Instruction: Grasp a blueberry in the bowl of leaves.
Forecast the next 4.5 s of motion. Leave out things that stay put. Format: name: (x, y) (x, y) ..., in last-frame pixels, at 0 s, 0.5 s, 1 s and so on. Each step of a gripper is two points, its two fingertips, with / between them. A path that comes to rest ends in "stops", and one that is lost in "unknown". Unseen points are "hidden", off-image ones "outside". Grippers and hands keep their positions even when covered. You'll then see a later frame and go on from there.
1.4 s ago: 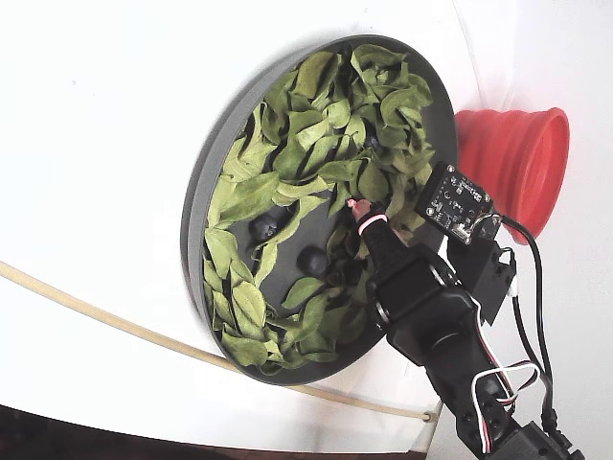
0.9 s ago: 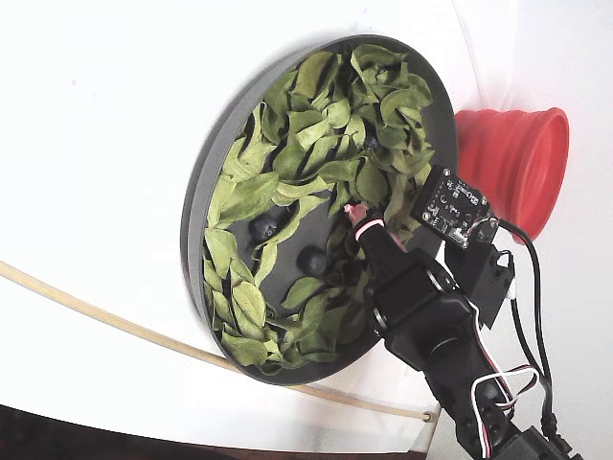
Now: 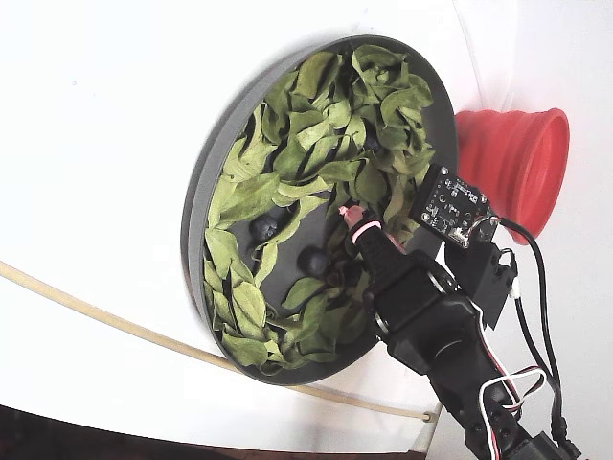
black gripper with pink fingertips: (343, 210)/(355, 206) (342, 206)/(354, 205) (333, 202)/(347, 202) (331, 200)/(345, 200) (333, 195)/(347, 195) (334, 191)/(347, 191) (333, 189)/(345, 188) (339, 191)/(350, 190) (348, 196)/(359, 195) (356, 200)/(368, 200)

